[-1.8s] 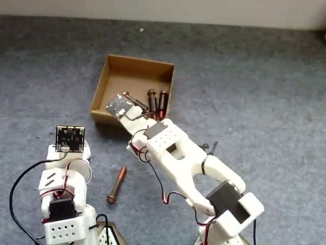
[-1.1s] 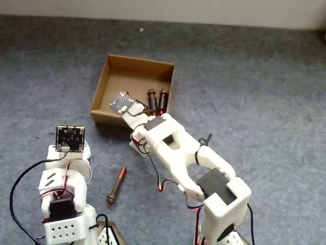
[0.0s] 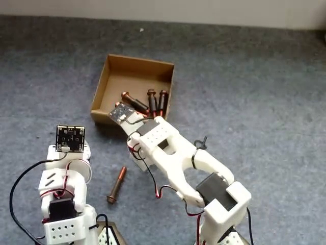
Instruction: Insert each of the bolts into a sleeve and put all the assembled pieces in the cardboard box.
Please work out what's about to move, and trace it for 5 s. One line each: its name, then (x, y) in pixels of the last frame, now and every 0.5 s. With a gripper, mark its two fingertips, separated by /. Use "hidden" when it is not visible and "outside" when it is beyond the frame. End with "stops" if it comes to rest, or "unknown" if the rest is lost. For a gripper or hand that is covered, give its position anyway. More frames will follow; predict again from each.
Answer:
copper bolt: (117, 185) (117, 185) (117, 185) (117, 185) (117, 185) (115, 185) (110, 183) (103, 181) (103, 181) (103, 181) hidden
black sleeve: hidden hidden (175, 130) (201, 118) (212, 115) stops
left gripper: (74, 156)/(81, 156) (74, 156)/(81, 156) (74, 156)/(81, 156) (83, 157)/(91, 161) (98, 160)/(109, 169) (104, 165)/(118, 177) (99, 159)/(113, 168) (70, 144)/(85, 147) (74, 146)/(84, 159) (95, 158)/(97, 175) (121, 152)/(130, 167)
right gripper: (143, 157)/(150, 151) (156, 146)/(163, 142) (169, 135)/(177, 133) (195, 118)/(205, 122) (205, 113)/(215, 119) stops

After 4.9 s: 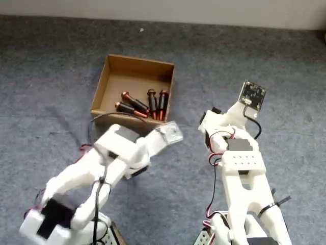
copper bolt: hidden (114, 161) (116, 159) (121, 156) (126, 154) (127, 153) (127, 153) (129, 151) (134, 146) hidden hidden
left gripper: (123, 155)/(131, 170) (115, 138)/(125, 151) (113, 133)/(124, 145) (115, 136)/(125, 148) (116, 138)/(127, 150) (118, 139)/(125, 154) (124, 144)/(124, 160) (132, 142)/(130, 157) (138, 143)/(137, 151) (142, 134)/(145, 141) (142, 115)/(149, 120)

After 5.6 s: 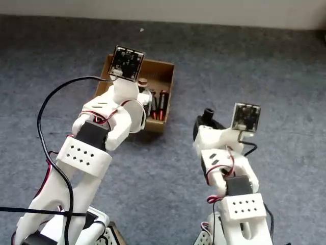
copper bolt: (143, 93) (131, 94) (133, 106) (134, 118) (135, 123) (141, 125) (145, 130) (149, 136) (155, 138) (165, 129) (174, 119)
black sleeve: (207, 116) (184, 126) (169, 132) (155, 138) (145, 143) (148, 141) (150, 140) (150, 141) (155, 138) (165, 130) (174, 120)
left gripper: (139, 90)/(148, 91) (125, 91)/(138, 92) (126, 102)/(139, 103) (127, 113)/(141, 114) (128, 117)/(143, 118) (133, 119)/(148, 120) (136, 119)/(151, 123) (130, 115)/(147, 119) (111, 112)/(128, 113) (95, 117)/(112, 117) (97, 130)/(114, 132)
right gripper: (200, 116)/(212, 120) (177, 127)/(190, 125) (163, 135)/(175, 129) (148, 143)/(160, 133) (140, 150)/(150, 138) (142, 148)/(153, 136) (145, 146)/(155, 134) (144, 145)/(156, 134) (147, 139)/(161, 132) (157, 130)/(172, 125) (166, 119)/(182, 116)

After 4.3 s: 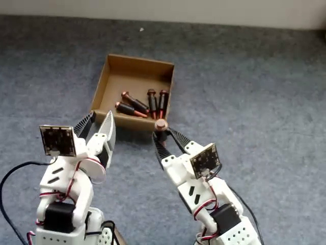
copper bolt: (161, 133) (171, 123) (180, 113) (179, 96) (163, 78) (151, 97) (147, 105) stops
black sleeve: (161, 134) (171, 124) (180, 114) (179, 97) (163, 80) (152, 98) (148, 106) stops
left gripper: (94, 111)/(111, 111) (96, 124)/(113, 126) (99, 138)/(116, 141) (100, 145)/(118, 150) (100, 145)/(118, 150) (100, 145)/(118, 150) (100, 145)/(118, 150) (100, 153)/(116, 158) (99, 158)/(116, 163) (99, 158)/(116, 163) (101, 168)/(109, 170)
right gripper: (154, 134)/(168, 128) (163, 123)/(178, 120) (171, 113)/(188, 111) (170, 96)/(186, 95) (156, 78)/(170, 76) (148, 93)/(164, 89) (160, 107)/(178, 102) (181, 127)/(200, 122) (193, 146)/(197, 145) (192, 153)/(197, 152) (192, 153)/(197, 152)

